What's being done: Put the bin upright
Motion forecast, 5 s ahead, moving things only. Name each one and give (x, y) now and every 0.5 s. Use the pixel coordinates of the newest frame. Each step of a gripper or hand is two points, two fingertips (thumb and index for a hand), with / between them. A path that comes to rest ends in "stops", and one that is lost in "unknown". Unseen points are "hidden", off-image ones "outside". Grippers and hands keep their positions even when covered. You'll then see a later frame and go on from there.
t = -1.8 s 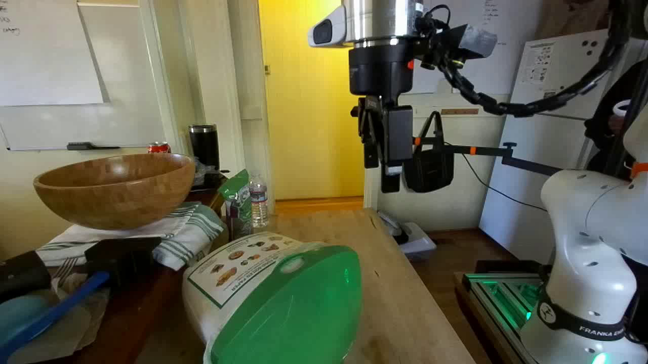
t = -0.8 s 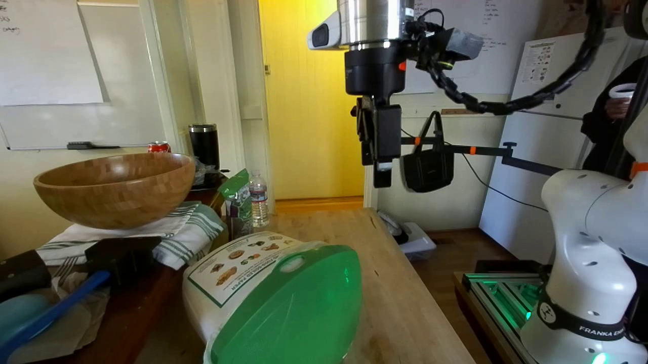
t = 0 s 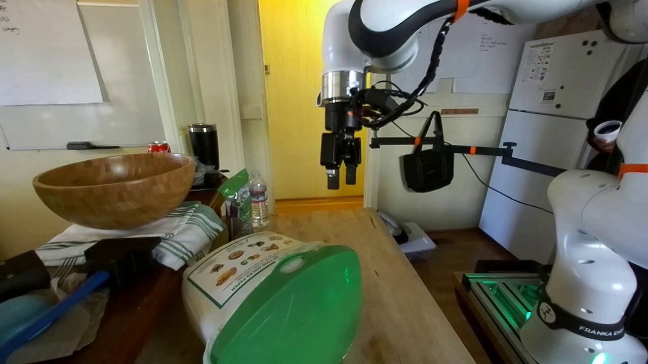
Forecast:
human hand: (593, 133)/(605, 145) (588, 79)/(593, 90) outside outside outside outside outside outside outside outside outside
gripper: (351, 185)/(335, 190) (346, 199)/(327, 204) (346, 199)/(326, 203) (346, 199)/(326, 204) (351, 214)/(330, 219) (361, 224)/(339, 228) (361, 234)/(337, 238) (361, 235)/(337, 239) (363, 247)/(339, 251) (356, 265)/(332, 269) (348, 276)/(323, 280)

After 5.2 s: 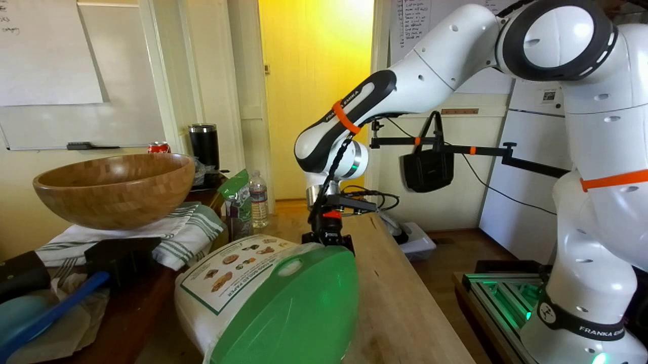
white bin with green lid: (266, 303) (266, 303) (265, 299) (274, 297) (294, 294) (315, 281) (328, 258) (342, 257) (356, 274) (366, 282) (355, 280)
gripper: (346, 279)/(321, 283) (337, 289)/(320, 291) (328, 288)/(325, 288) (337, 289)/(335, 289) (354, 284)/(351, 284) (370, 263)/(368, 263) (381, 241)/(379, 240) (390, 227)/(387, 226) (394, 237)/(392, 238) (397, 229)/(395, 230) (390, 226)/(388, 228)

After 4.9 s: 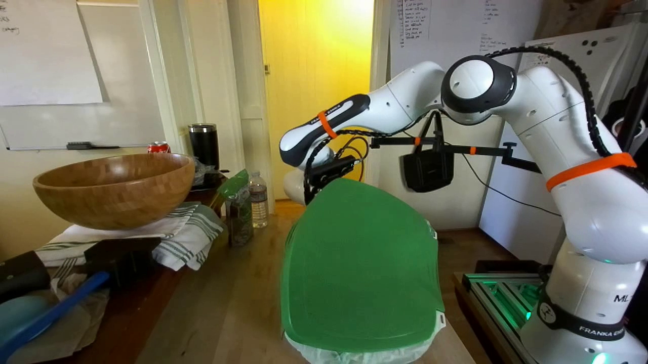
white bin with green lid: (359, 280) (326, 280) (322, 283) (320, 287) stops
gripper: (392, 227)/(389, 228) (382, 221)/(378, 224) (389, 218)/(373, 234) (390, 209)/(367, 236) (384, 205)/(361, 230) (369, 209)/(343, 229) (354, 212)/(325, 225) (351, 203)/(320, 211) (358, 196)/(326, 201) (364, 186)/(333, 192) (366, 184)/(338, 193)

